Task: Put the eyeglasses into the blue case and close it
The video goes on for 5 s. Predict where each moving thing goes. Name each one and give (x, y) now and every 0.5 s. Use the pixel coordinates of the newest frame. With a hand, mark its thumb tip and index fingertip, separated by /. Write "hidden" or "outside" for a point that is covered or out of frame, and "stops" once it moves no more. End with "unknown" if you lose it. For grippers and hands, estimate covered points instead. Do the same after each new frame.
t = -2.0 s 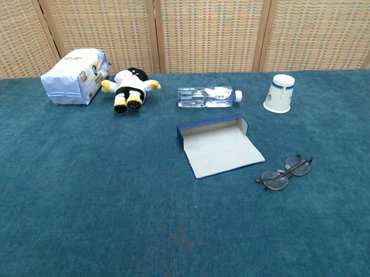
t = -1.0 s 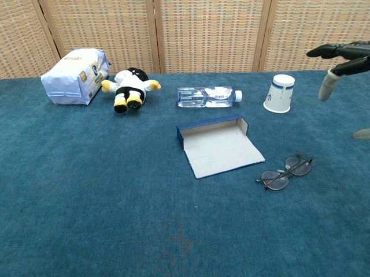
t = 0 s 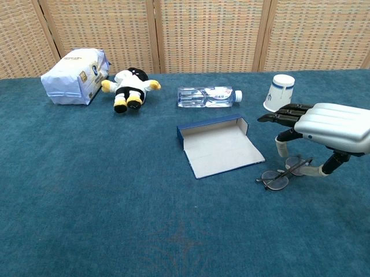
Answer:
dark-framed eyeglasses: (286, 173) (286, 173) (286, 173) (286, 172) (282, 168) (256, 136) (228, 139) (221, 140) (217, 136) (213, 135) (212, 137)
five-fingered robot hand: (301, 170)/(284, 156) (297, 174)/(285, 163) (295, 175)/(283, 164) (290, 171)/(288, 167) (286, 168)/(284, 163) (260, 136)/(258, 130) (231, 138)/(231, 132) (224, 138)/(223, 134) (216, 134)/(217, 130) (214, 135)/(212, 128) (223, 144)/(209, 124)

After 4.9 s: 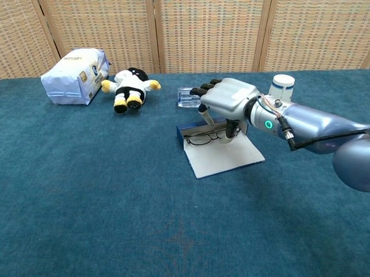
dark-framed eyeglasses: (212, 137) (212, 137) (212, 137) (212, 137) (212, 137) (212, 136) (211, 136) (210, 133) (208, 128) stops
blue glasses case: (219, 145) (219, 145) (219, 145) (219, 145) (219, 145) (218, 145) (218, 144) (216, 141) (214, 133) (212, 129) (211, 128)
five-fingered robot hand: (221, 141)/(212, 124) (231, 157)/(200, 122) (235, 169)/(193, 128) (230, 170)/(196, 137) (230, 170)/(199, 141) (229, 171)/(200, 143) (231, 172)/(200, 144) (227, 167)/(202, 138) (224, 153)/(204, 127) (220, 144)/(207, 127) (221, 140)/(216, 131)

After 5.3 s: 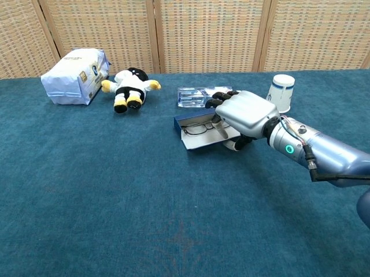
dark-framed eyeglasses: (209, 126) (221, 139) (241, 160) (243, 163) hidden hidden hidden hidden hidden hidden hidden
blue glasses case: (212, 128) (226, 138) (247, 160) (248, 164) (243, 162) (244, 162) (243, 162) (243, 162) (243, 162) (243, 162) (247, 164)
five-fingered robot hand: (224, 143)/(226, 137) (238, 152)/(240, 147) (263, 164)/(265, 157) (264, 161)/(265, 154) (255, 156)/(243, 145) (246, 152)/(219, 133) (246, 152)/(210, 122) (262, 157)/(210, 113) (268, 182)/(213, 142) (260, 181)/(213, 144) (254, 175)/(231, 150)

